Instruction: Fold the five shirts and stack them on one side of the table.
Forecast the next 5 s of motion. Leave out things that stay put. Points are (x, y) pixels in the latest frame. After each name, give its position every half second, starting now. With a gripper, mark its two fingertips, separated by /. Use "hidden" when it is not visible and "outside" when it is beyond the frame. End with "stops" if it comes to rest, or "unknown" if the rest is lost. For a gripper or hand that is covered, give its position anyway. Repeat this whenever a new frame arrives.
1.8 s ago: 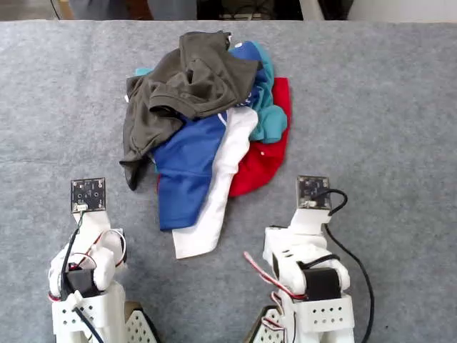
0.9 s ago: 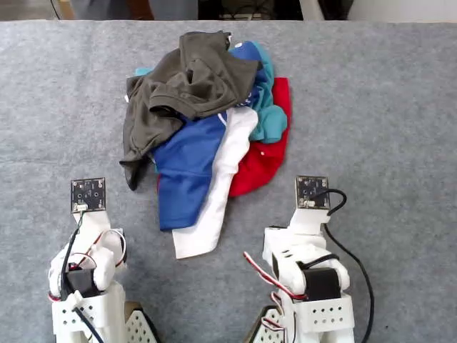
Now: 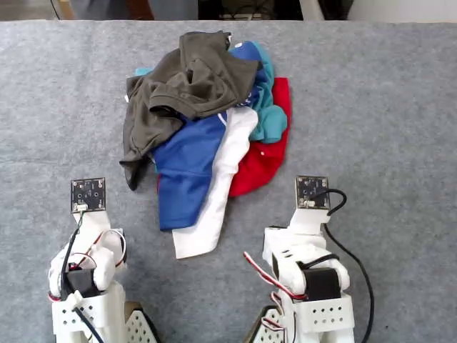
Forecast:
dark olive shirt: (181, 91) (181, 91) (181, 91) (181, 91) (181, 91) (181, 91) (181, 91) (179, 91) (182, 90) (199, 84) (201, 104)
blue shirt: (201, 136) (201, 136) (201, 136) (201, 136) (201, 136) (201, 136) (201, 136) (201, 134) (202, 129) (243, 118) (231, 141)
right gripper: (283, 242)/(289, 242) (283, 242)/(289, 242) (280, 242)/(285, 242) (279, 179)/(284, 179) (269, 96)/(274, 95) (231, 61)/(249, 58) (198, 97)/(231, 94) (202, 100)/(208, 100) (213, 88)/(218, 87) (241, 63)/(246, 61) (236, 91)/(261, 87)

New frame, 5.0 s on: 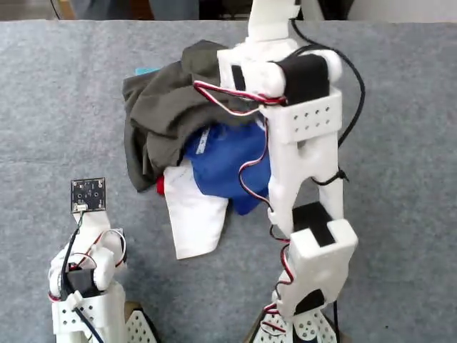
dark olive shirt: (201, 104) (200, 106) (198, 106) (205, 86) (275, 75) (371, 149) (389, 197) (384, 202) stops
left gripper: (100, 247)/(106, 247) (100, 247)/(106, 247) (100, 247)/(106, 247) (100, 247)/(106, 247) (100, 247)/(106, 247) (100, 247)/(106, 247) (102, 247)/(108, 247) (103, 237)/(109, 237) (130, 159)/(135, 161) (164, 132)/(172, 137) (190, 116)/(216, 133)
right gripper: (236, 91)/(261, 87) (200, 117)/(219, 112) (180, 122)/(192, 118) (213, 86)/(219, 84) (334, 57)/(340, 57) outside (343, 222)/(349, 223) stops

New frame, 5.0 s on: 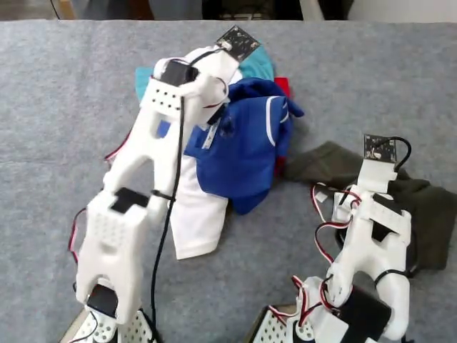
blue shirt: (231, 139) (232, 142) (195, 129) (86, 116) (11, 130) (22, 135) (32, 139) stops
white shirt: (204, 154) (203, 154) (187, 145) (111, 135) (30, 142) (26, 147) (22, 153) stops
teal shirt: (216, 106) (216, 106) (216, 106) (216, 106) (216, 106) (216, 106) (216, 106) (195, 92) (107, 94) (35, 111) (53, 118)
red shirt: (226, 143) (226, 143) (226, 143) (226, 143) (226, 143) (226, 143) (226, 143) (184, 121) (94, 114) (27, 134) (31, 147)
left gripper: (190, 116)/(216, 133) (201, 133)/(214, 141) (166, 129)/(171, 131) (102, 107)/(108, 108) outside outside (203, 150)/(217, 156) (143, 117)/(153, 119) (99, 91)/(104, 91) outside (25, 111)/(40, 108)

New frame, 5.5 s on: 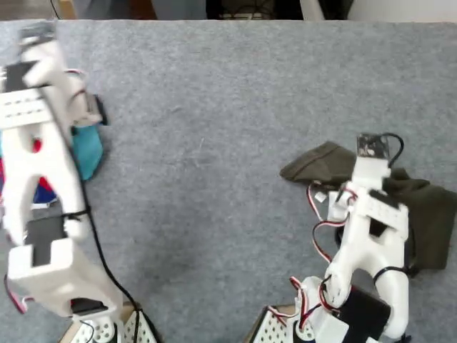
dark olive shirt: (384, 202) (284, 187) (214, 179) (255, 192) (257, 195) (258, 197) (261, 195) (266, 189) stops
left gripper: (71, 129)/(106, 122) (0, 156)/(3, 146) outside outside outside (4, 209)/(20, 195) (4, 209)/(20, 195) (4, 210)/(21, 196) (4, 211)/(21, 198) stops
right gripper: (338, 220)/(344, 222) (248, 154)/(253, 151) (241, 147)/(246, 143) (327, 196)/(332, 193) (329, 197)/(334, 194) (323, 202)/(328, 198) (304, 197)/(309, 194) (313, 170)/(320, 165) (324, 188)/(341, 178) (297, 202)/(316, 195) (271, 217)/(291, 212)

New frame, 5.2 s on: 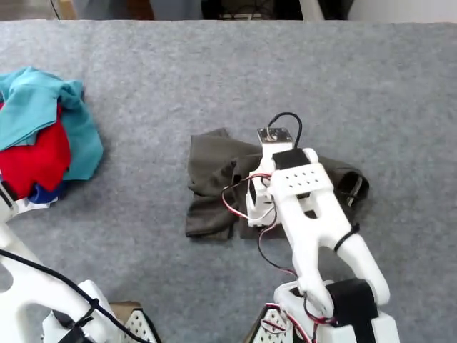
dark olive shirt: (266, 189) (266, 189) (266, 189) (270, 185) (309, 167) (312, 171) (316, 174) (308, 174) (301, 174) (259, 185) (244, 197)
left gripper: (6, 214)/(21, 202) (6, 214)/(21, 202) (8, 213)/(24, 201) (14, 207)/(31, 196) (75, 174)/(101, 169) (165, 157)/(198, 156) (225, 181)/(249, 192) (200, 174)/(214, 181) (175, 166)/(180, 169) (114, 216)/(120, 219) (87, 202)/(119, 193)
right gripper: (260, 222)/(281, 219) (259, 225)/(269, 224) (275, 204)/(282, 204) (301, 163)/(307, 164) (377, 98)/(381, 101) (409, 112)/(413, 117) (429, 130)/(434, 134) (424, 126)/(428, 130) (418, 121)/(422, 126) (398, 102)/(403, 106) (349, 103)/(354, 106)

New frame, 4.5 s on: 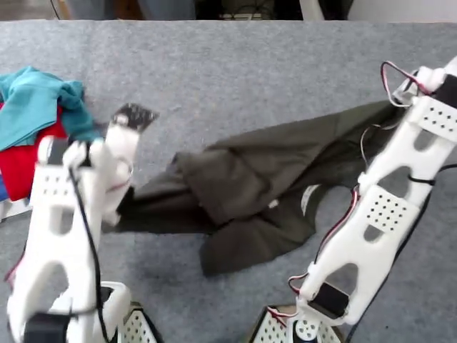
dark olive shirt: (259, 185) (244, 197) (244, 198) (244, 198) (244, 198) (244, 198) (244, 198) (240, 190) (234, 179) (230, 165) (230, 165)
left gripper: (114, 216)/(120, 219) (87, 202)/(119, 193) (161, 193)/(192, 192) (207, 198)/(229, 203) (221, 196)/(230, 199) (228, 195)/(235, 198) (230, 200)/(241, 205) (211, 166)/(220, 170) (187, 125)/(192, 127) (162, 102)/(169, 102) (149, 103)/(163, 102)
right gripper: (398, 102)/(403, 106) (349, 103)/(354, 106) (338, 117)/(343, 120) (337, 118)/(342, 121) (337, 118)/(342, 121) (337, 118)/(342, 121) (337, 118)/(342, 121) (337, 117)/(342, 120) (333, 108)/(338, 111) (316, 77)/(322, 81) (315, 84)/(328, 91)

